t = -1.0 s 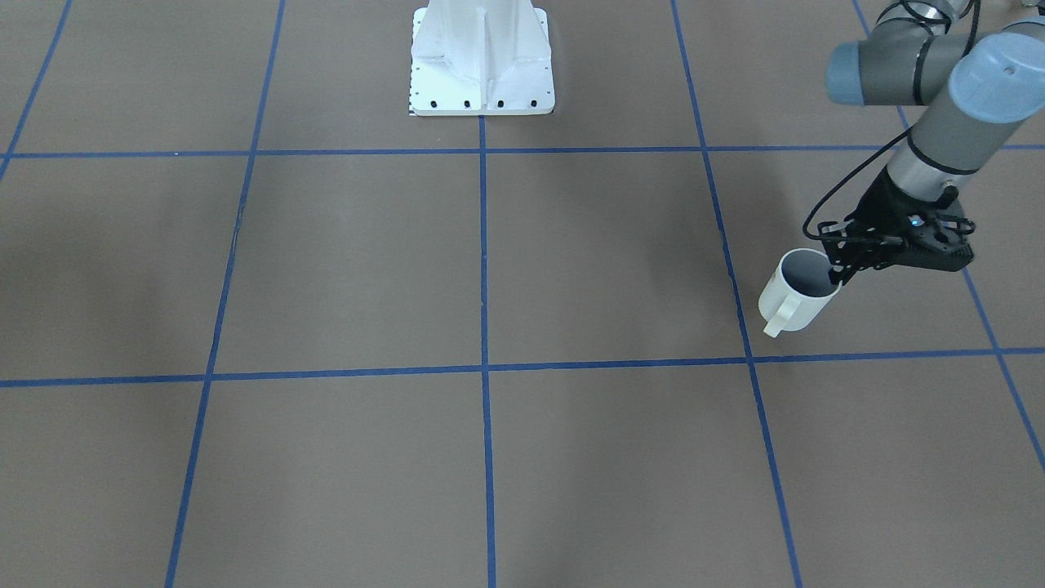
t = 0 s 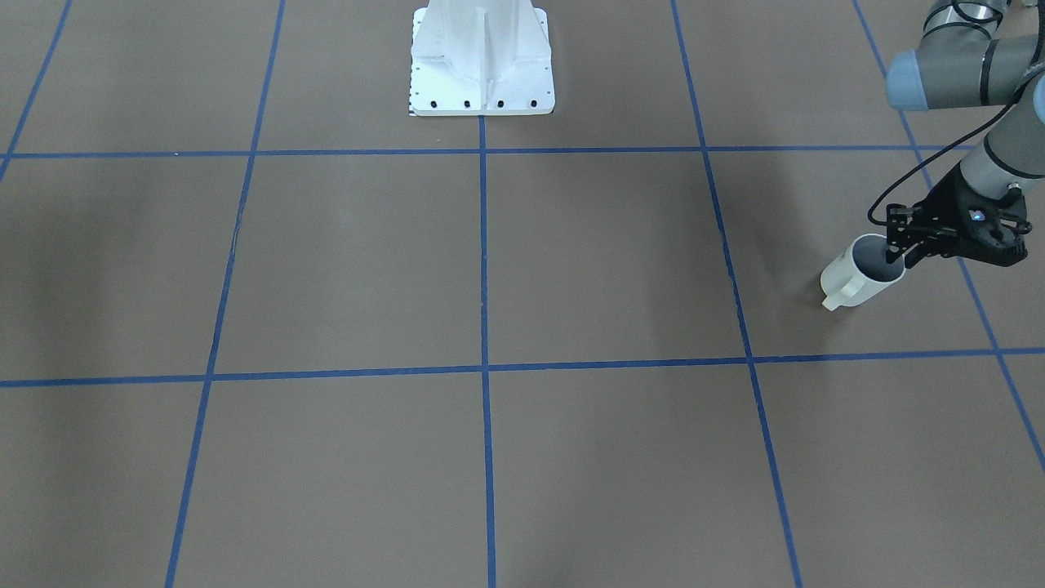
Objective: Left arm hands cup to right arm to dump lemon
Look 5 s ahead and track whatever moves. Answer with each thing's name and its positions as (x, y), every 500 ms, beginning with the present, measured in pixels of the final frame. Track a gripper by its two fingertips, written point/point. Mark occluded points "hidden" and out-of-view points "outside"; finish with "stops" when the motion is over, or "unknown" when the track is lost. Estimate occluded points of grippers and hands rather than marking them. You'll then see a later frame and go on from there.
robot's left gripper: (900, 263)/(892, 261) (986, 266)/(925, 252) outside outside outside stops

